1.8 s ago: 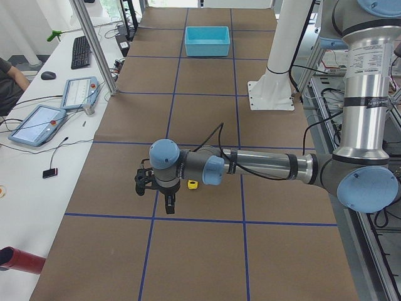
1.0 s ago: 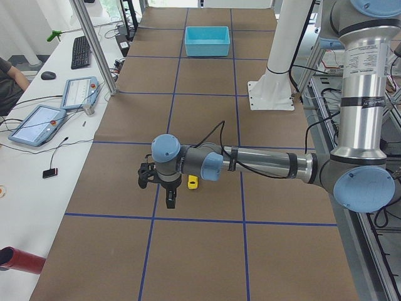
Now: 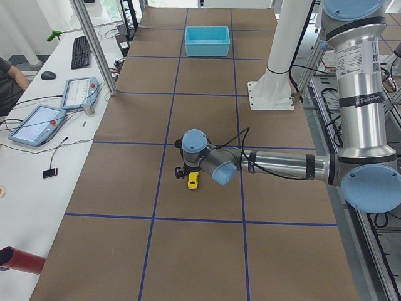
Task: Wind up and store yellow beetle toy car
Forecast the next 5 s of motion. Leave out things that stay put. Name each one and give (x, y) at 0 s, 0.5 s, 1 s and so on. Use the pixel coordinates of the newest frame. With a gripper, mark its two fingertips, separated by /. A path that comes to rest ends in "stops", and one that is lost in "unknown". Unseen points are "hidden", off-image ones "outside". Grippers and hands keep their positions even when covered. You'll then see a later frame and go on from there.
yellow beetle toy car: (193, 179) (193, 179) (193, 179) (193, 179) (193, 179) (193, 179) (193, 179) (195, 167) (197, 153) (199, 143) (201, 146)
robot's left gripper: (183, 177)/(201, 171) (178, 180)/(198, 178) (176, 178)/(195, 176) (182, 175)/(200, 174) (183, 179)/(201, 178) (184, 178)/(200, 178) (188, 178)/(198, 178) (190, 166)/(198, 166) (190, 147)/(198, 148) (197, 139)/(204, 141) (198, 143)/(205, 144)

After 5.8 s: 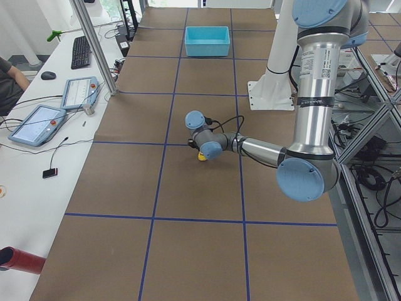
yellow beetle toy car: (203, 152) (204, 154) (204, 157) (204, 159) (204, 160) (203, 162) (203, 163) (206, 152) (211, 138) (218, 104) (224, 76)
robot's left gripper: (200, 151)/(207, 152) (201, 153)/(208, 154) (201, 156)/(209, 157) (200, 158)/(208, 159) (200, 159)/(207, 160) (199, 160)/(207, 161) (199, 161)/(207, 162) (200, 163)/(208, 163) (194, 161)/(210, 163) (191, 162)/(208, 164) (184, 167)/(202, 167)

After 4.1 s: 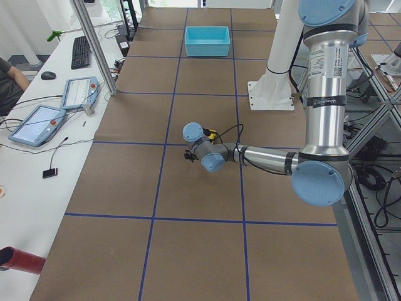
yellow beetle toy car: (212, 136) (219, 99) (224, 74) (226, 64) (227, 63) stops
robot's left gripper: (193, 161)/(210, 163) (190, 162)/(207, 164) (183, 169)/(201, 168) (173, 184)/(192, 178) (170, 195)/(184, 179) (171, 201)/(176, 180) (172, 200)/(173, 180) (173, 202)/(173, 181) (174, 204)/(173, 183) (177, 207)/(176, 186) (178, 207)/(177, 186)
robot's right gripper: (203, 7)/(203, 2) (203, 7)/(203, 2) (203, 7)/(202, 2) (202, 6)/(201, 1) (199, 4)/outside (198, 2)/outside (196, 2)/outside (197, 17)/(191, 12) (204, 31)/(195, 30) (205, 35)/(195, 34) (215, 42)/(203, 41)

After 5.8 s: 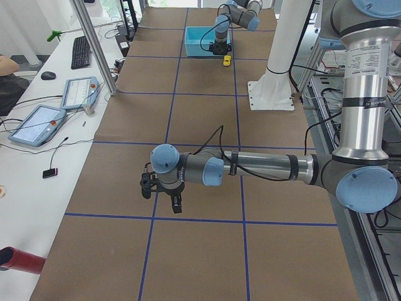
yellow beetle toy car: (227, 61) (227, 61) (227, 61) hidden hidden hidden hidden (211, 48) (207, 41) (203, 33) hidden
robot's right gripper: (225, 55)/(213, 54) (230, 60)/(218, 60) (233, 61)/(221, 61) (232, 59)/(220, 60) (230, 59)/(220, 60) (226, 60)/(220, 60) (222, 57)/(216, 57) (209, 43)/(203, 43) (205, 36)/(199, 36) (204, 31)/(198, 31) (207, 30)/(196, 31)

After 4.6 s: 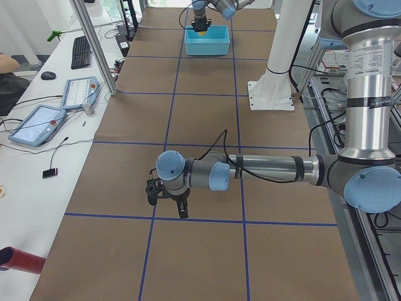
robot's left gripper: (184, 213)/(182, 192) (184, 213)/(182, 191) (186, 213)/(183, 192) (186, 214)/(183, 193) (186, 214)/(183, 193) (187, 215)/(184, 194) (187, 215)/(184, 194) (187, 216)/(184, 194) (187, 216)/(184, 195) (186, 218)/(183, 197) (184, 223)/(183, 201)
robot's right gripper: (204, 31)/(198, 31) (207, 30)/(196, 31) (200, 25)/(188, 24) (191, 10)/(183, 4) (189, 4)/outside (194, 4)/outside (194, 4)/outside stops

